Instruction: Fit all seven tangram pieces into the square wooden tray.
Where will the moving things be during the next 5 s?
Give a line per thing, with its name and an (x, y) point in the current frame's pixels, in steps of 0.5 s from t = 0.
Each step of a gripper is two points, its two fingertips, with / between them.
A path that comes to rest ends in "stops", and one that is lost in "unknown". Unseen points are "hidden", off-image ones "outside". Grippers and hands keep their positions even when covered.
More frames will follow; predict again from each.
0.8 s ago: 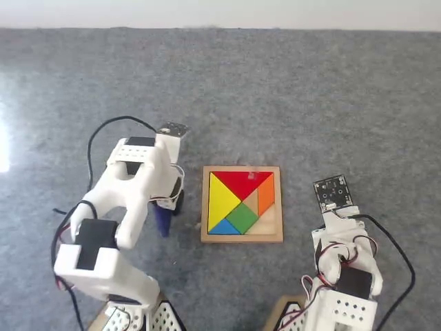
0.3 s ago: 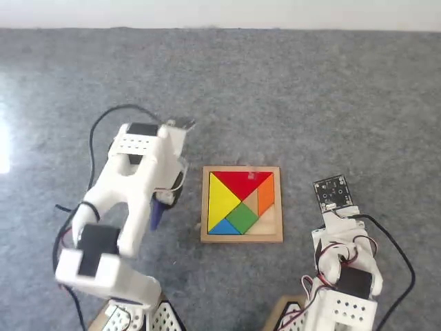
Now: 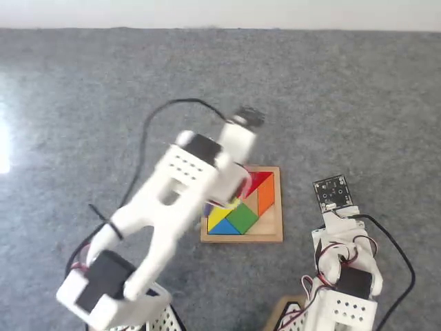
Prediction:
purple triangle tangram piece: (216, 199) hidden hidden (259, 210) (259, 210) (260, 211) (265, 218) (266, 222) (264, 222) stops
left gripper: (214, 191)/(222, 196) (251, 204)/(256, 210) (253, 203)/(260, 210) (243, 193)/(253, 201) (222, 192)/(234, 200) (230, 201)/(242, 209) (243, 206)/(256, 216) (246, 204)/(259, 214) (248, 200)/(261, 211) (249, 196)/(264, 208) (227, 170)/(245, 179)

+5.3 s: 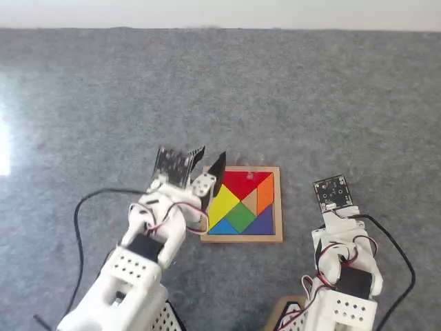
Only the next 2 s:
left gripper: (205, 146)/(225, 152) (201, 152)/(222, 157) (176, 134)/(198, 134) (176, 159)/(197, 162) (177, 185)/(196, 189)

